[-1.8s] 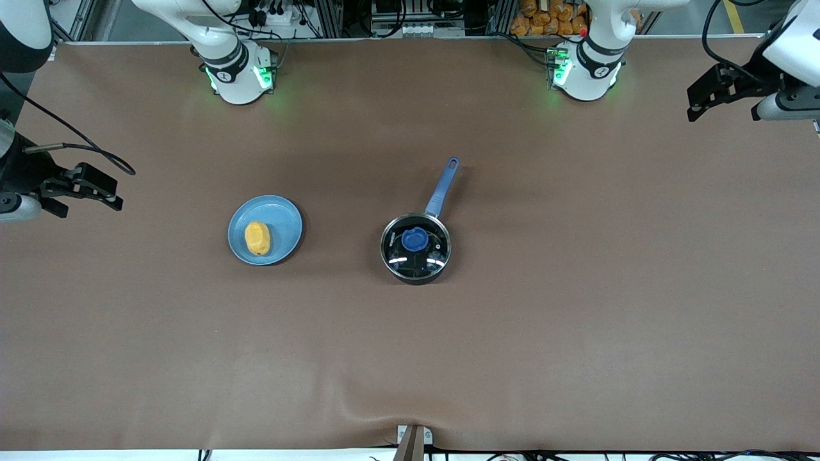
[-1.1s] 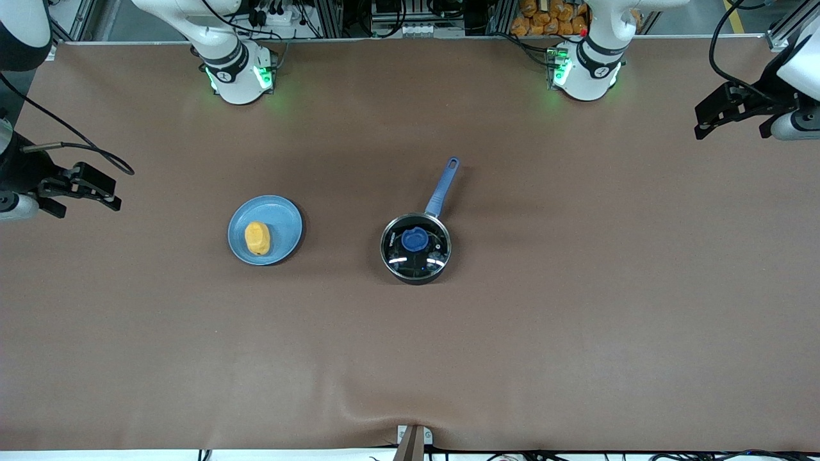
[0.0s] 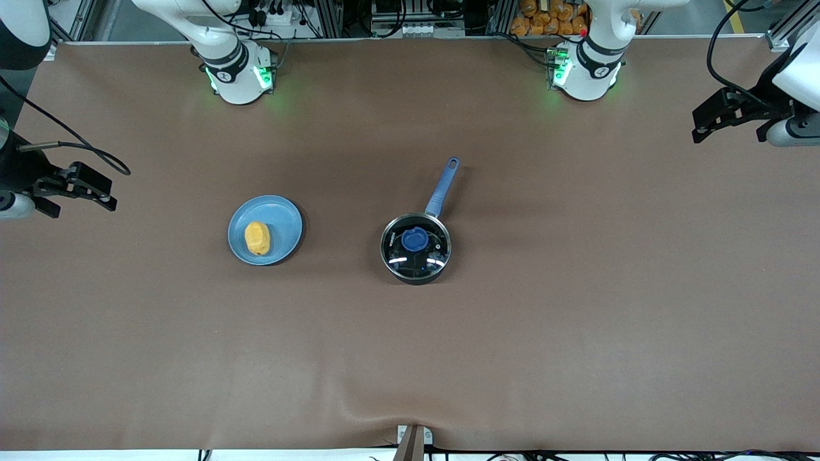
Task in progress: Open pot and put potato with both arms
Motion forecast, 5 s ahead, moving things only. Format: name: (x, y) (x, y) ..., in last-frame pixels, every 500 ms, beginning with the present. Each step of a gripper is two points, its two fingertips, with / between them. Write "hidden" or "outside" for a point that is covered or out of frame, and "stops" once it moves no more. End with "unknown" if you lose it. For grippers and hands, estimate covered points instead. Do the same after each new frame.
robot's left gripper: (697, 138)/(757, 136) (674, 159)/(732, 160) (548, 235)/(596, 245) (470, 226)/(516, 235) (448, 234)/(491, 244) (434, 239)/(476, 248) (427, 240)/(468, 247) (421, 239)/(461, 245) (412, 240)/(451, 244) (404, 237)/(442, 239) (395, 237)/(432, 232)
robot's right gripper: (61, 213)/(113, 206) (65, 212)/(118, 205) (65, 212)/(118, 205) (67, 212)/(120, 205) (68, 212)/(121, 204) (77, 212)/(129, 204) (83, 211)/(134, 204) (89, 212)/(140, 205) (95, 215)/(145, 208) stops

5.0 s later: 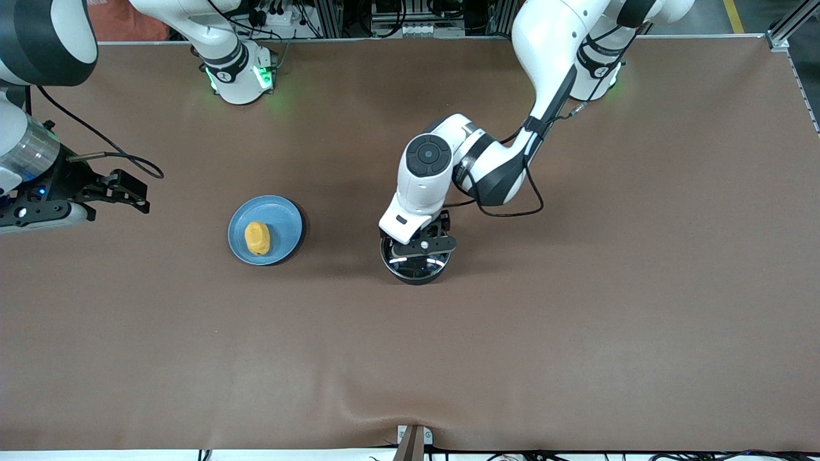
glass lid with blue knob: (415, 247) (415, 248) (416, 248) (421, 249) (463, 254) (547, 261) (610, 262) (615, 264) (620, 266) (617, 266) (610, 266)
yellow potato: (258, 238) (258, 238) (258, 238) (258, 238) (258, 238) (258, 239) (257, 239) (254, 239) (252, 238) (273, 232) (307, 222)
robot's left gripper: (395, 237)/(431, 232) (394, 244)/(429, 237) (400, 245)/(423, 240) (401, 243)/(424, 238) (439, 251)/(465, 244) (544, 266)/(572, 261) (604, 263)/(629, 259) (618, 265)/(642, 264) (619, 263)/(640, 262) (613, 264)/(633, 264) (605, 264)/(627, 263)
robot's right gripper: (97, 216)/(146, 209) (132, 225)/(178, 217) (209, 233)/(249, 226) (229, 238)/(264, 229) (228, 241)/(262, 231) (236, 242)/(268, 234) (237, 242)/(268, 233) (240, 241)/(269, 233) (245, 240)/(264, 235) (223, 230)/(245, 224) (276, 217)/(300, 213)

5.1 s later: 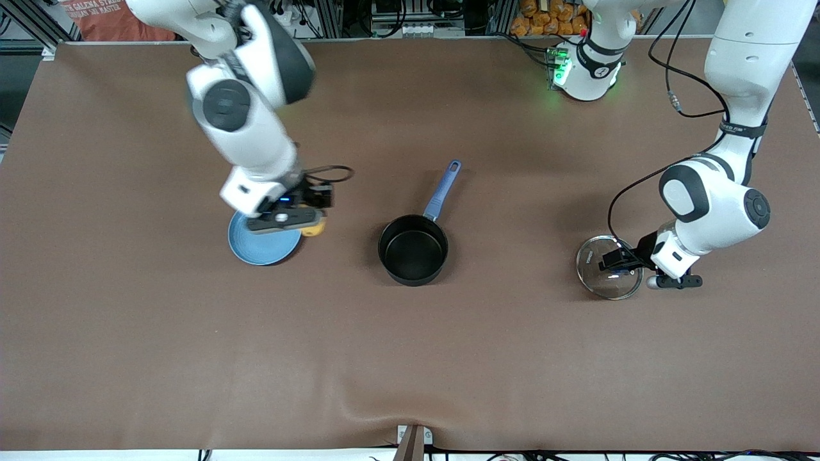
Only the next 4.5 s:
yellow potato: (313, 220) (383, 231) (404, 247) (408, 254) stops
robot's left gripper: (605, 265)/(629, 265) (599, 268)/(630, 265) (632, 236)/(674, 237) (648, 207)/(697, 209) (651, 197)/(702, 200) (643, 194)/(695, 198) (643, 194)/(695, 198) (645, 192)/(696, 195) (660, 192)/(711, 193) (677, 155)/(730, 154)
robot's right gripper: (295, 216)/(319, 213) (378, 226)/(400, 225) (397, 248)/(418, 247) (396, 251)/(416, 251) (398, 254)/(418, 253) (386, 256)/(422, 257) (304, 217)/(350, 216) (182, 202)/(232, 197) (89, 182)/(143, 176) (65, 178)/(121, 173)

